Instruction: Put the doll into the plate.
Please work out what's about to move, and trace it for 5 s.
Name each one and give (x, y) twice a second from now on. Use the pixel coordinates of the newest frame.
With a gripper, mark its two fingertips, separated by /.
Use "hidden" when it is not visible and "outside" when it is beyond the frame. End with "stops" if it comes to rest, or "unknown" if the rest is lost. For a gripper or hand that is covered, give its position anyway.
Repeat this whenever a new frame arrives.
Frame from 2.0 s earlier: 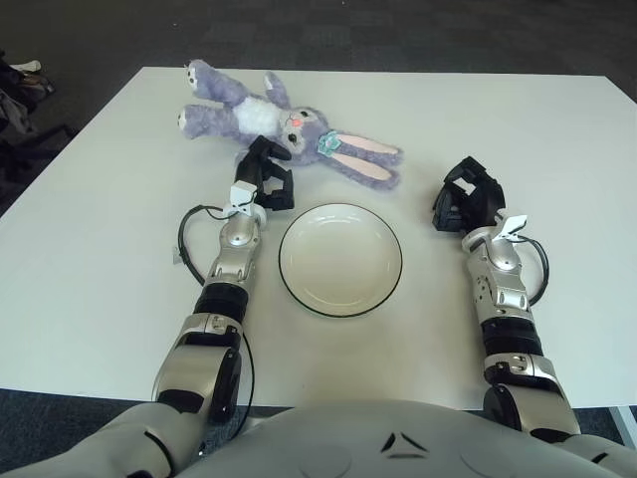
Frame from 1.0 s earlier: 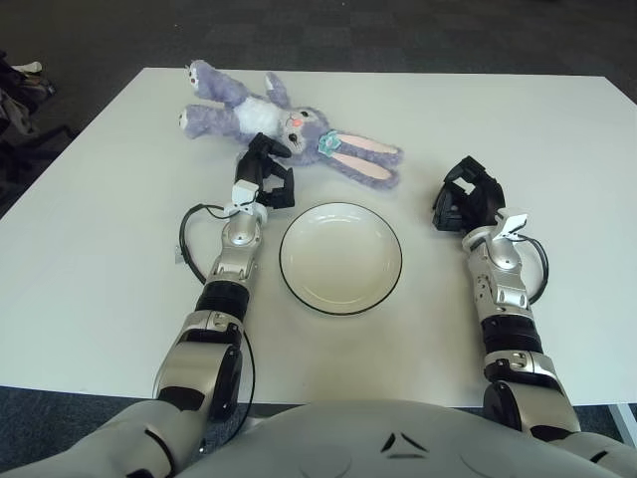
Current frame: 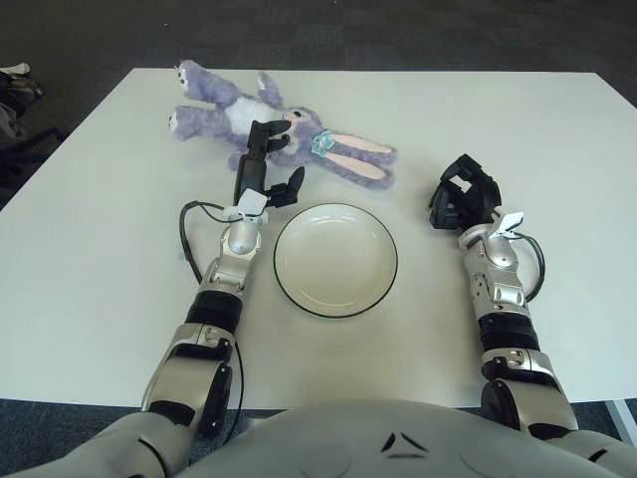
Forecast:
left gripper: (303, 167)/(291, 124) (298, 190)/(276, 123) (283, 199)/(262, 118) (271, 190)/(259, 104) (268, 177)/(266, 88) (267, 165)/(272, 75) (266, 153)/(278, 61) (262, 149)/(282, 61) (256, 149)/(284, 70) (252, 151)/(284, 80) (251, 155)/(282, 92)

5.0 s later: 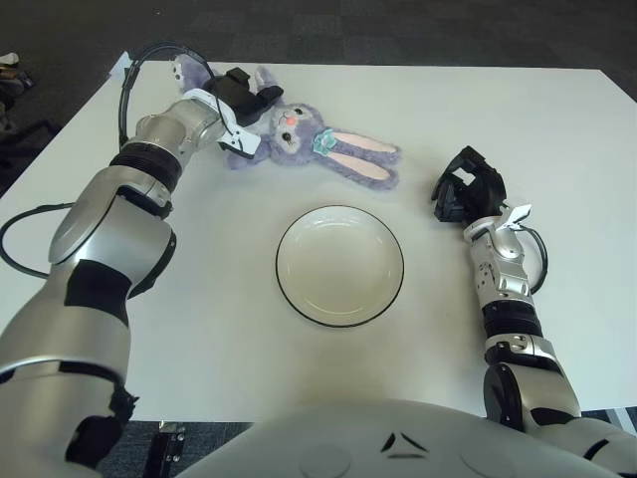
purple plush rabbit doll: (280, 127) (278, 131) (279, 132) (279, 132) (279, 134) (280, 134) (280, 135) (280, 137) stops
left gripper: (251, 155)/(282, 92) (254, 159)/(283, 100) (257, 162)/(282, 106) (259, 164)/(280, 107) (262, 167)/(280, 110) (264, 170)/(280, 112) (263, 170)/(279, 113) (263, 167)/(279, 112) (264, 163)/(280, 111) (265, 161)/(281, 109) (264, 158)/(280, 106)
right gripper: (433, 199)/(444, 174) (433, 199)/(444, 174) (433, 200)/(444, 175) (431, 202)/(442, 177) (430, 205)/(441, 180) (429, 209)/(440, 183) (428, 211)/(439, 185) (429, 212)/(440, 186) (430, 211)/(440, 185) (431, 208)/(442, 182) (431, 206)/(442, 180)

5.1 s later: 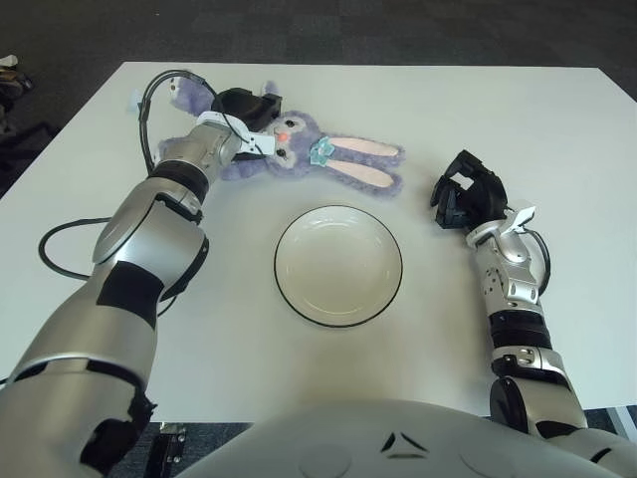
purple plush rabbit doll: (278, 140) (280, 140) (278, 132) (288, 115) (294, 107) (302, 105) (317, 118) (335, 140) (354, 164) (367, 196) (370, 217)
left gripper: (264, 157)/(280, 106) (263, 154)/(279, 105) (258, 150)/(273, 100) (256, 138)/(274, 81) (257, 131)/(278, 70) (260, 124)/(284, 63) (269, 126)/(297, 66) (280, 134)/(315, 76) (290, 144)/(331, 88) (292, 163)/(338, 107) (291, 172)/(342, 120)

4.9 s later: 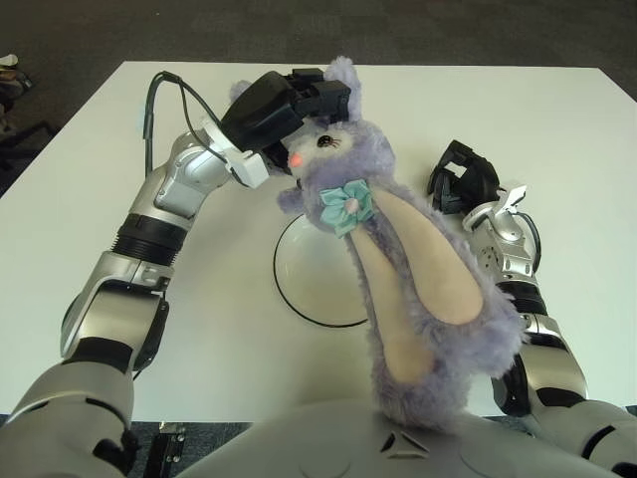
purple plush rabbit doll: (370, 215) (367, 223) (366, 226) (366, 229) (371, 228) (375, 227) (372, 229) stops
left gripper: (292, 171)/(342, 118) (288, 176)/(342, 125) (288, 182)/(344, 133) (289, 188)/(345, 140) (295, 194)/(344, 148) (302, 202)/(344, 154) (312, 205)/(344, 164) (318, 210)/(346, 173) (320, 215)/(350, 175) (321, 219)/(356, 174) (310, 208)/(348, 154)

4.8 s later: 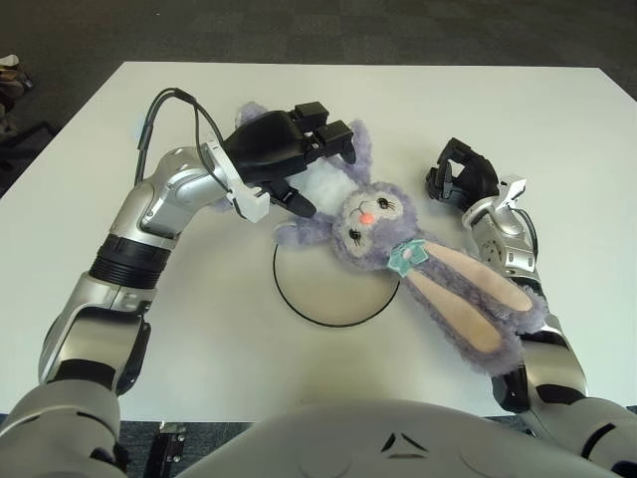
purple plush rabbit doll: (369, 230) (367, 230) (365, 232) (364, 233) (365, 236) (366, 238) (367, 244) (370, 248) (370, 249) (372, 252) (371, 256)
white plate with dark rim: (338, 265) (338, 265) (338, 265) (338, 265) (338, 265) (338, 265) (338, 275) (339, 283) stops
left gripper: (315, 213)/(352, 163) (303, 200)/(342, 139) (291, 198)/(335, 129) (284, 204)/(332, 130) (284, 219)/(339, 149) (283, 224)/(344, 165) (276, 220)/(344, 173) (285, 213)/(344, 176) (290, 212)/(346, 174) (290, 208)/(353, 168) (279, 220)/(348, 173)

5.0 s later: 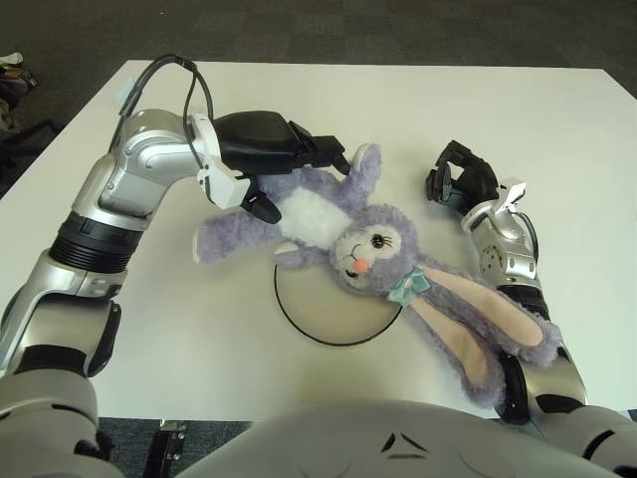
left gripper: (279, 220)/(348, 173) (284, 219)/(353, 169) (285, 216)/(357, 165) (283, 212)/(360, 160) (265, 215)/(339, 169) (266, 219)/(335, 171) (272, 223)/(336, 171) (278, 226)/(337, 171) (279, 231)/(342, 179) (282, 233)/(343, 185) (287, 232)/(340, 190)

